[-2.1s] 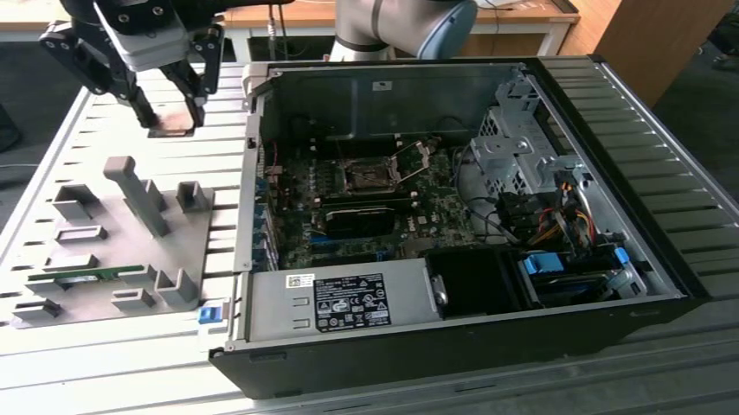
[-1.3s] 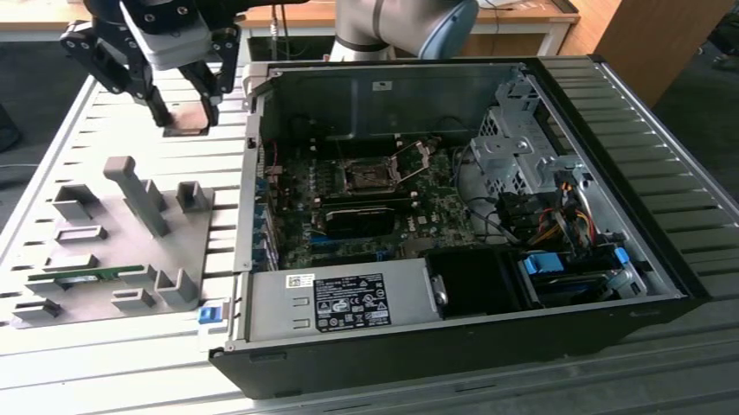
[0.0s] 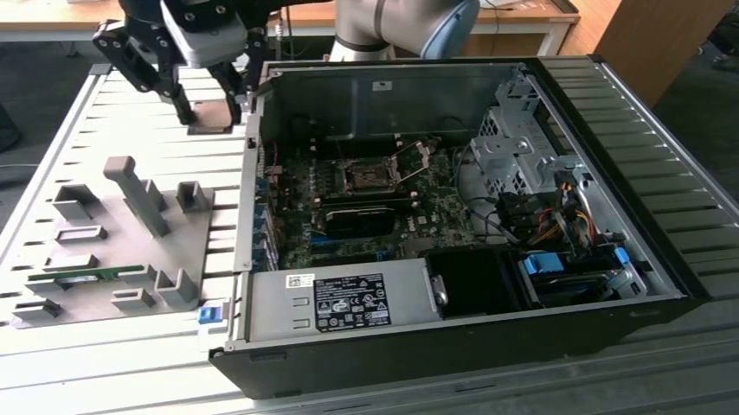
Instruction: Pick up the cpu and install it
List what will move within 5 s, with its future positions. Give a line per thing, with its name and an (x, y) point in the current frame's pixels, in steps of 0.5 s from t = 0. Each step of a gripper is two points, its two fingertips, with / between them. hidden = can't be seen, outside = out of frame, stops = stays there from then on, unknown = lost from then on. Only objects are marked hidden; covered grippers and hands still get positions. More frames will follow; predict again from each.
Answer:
square silver CPU chip: (211, 118) (219, 116) (227, 116) (237, 114) (248, 113) (260, 111) (271, 110) (282, 108) (292, 107) (302, 105) (312, 103)
gripper: (236, 134)/(193, 136) (245, 133)/(202, 135) (252, 132)/(209, 134) (261, 130)/(219, 132) (273, 128)/(231, 130) (283, 125)/(242, 127) (294, 123)/(254, 125) (305, 121)/(265, 123) (313, 119)/(274, 120) (322, 116)/(283, 118) (333, 113)/(295, 114)

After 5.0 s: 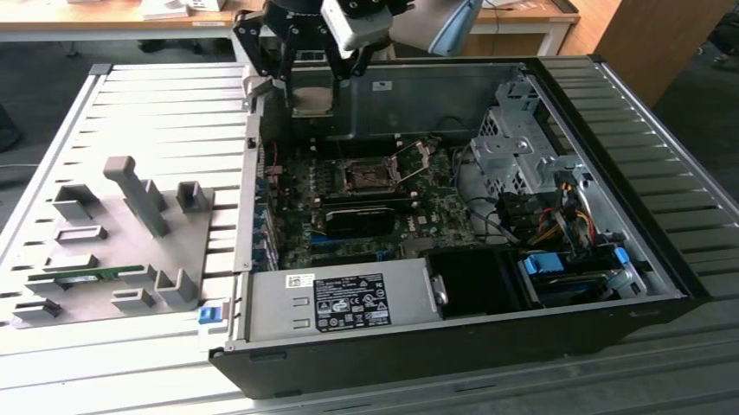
square silver CPU chip: (312, 103) (322, 102) (332, 101) (343, 101) (352, 100) (360, 99) (368, 98) (374, 98) stops
gripper: (333, 113)/(295, 114) (343, 111)/(305, 113) (353, 110)/(315, 112) (362, 109)/(324, 111) (373, 108)/(336, 110) (383, 107)/(346, 109) (389, 107)/(353, 108) (392, 107)/(355, 108) stops

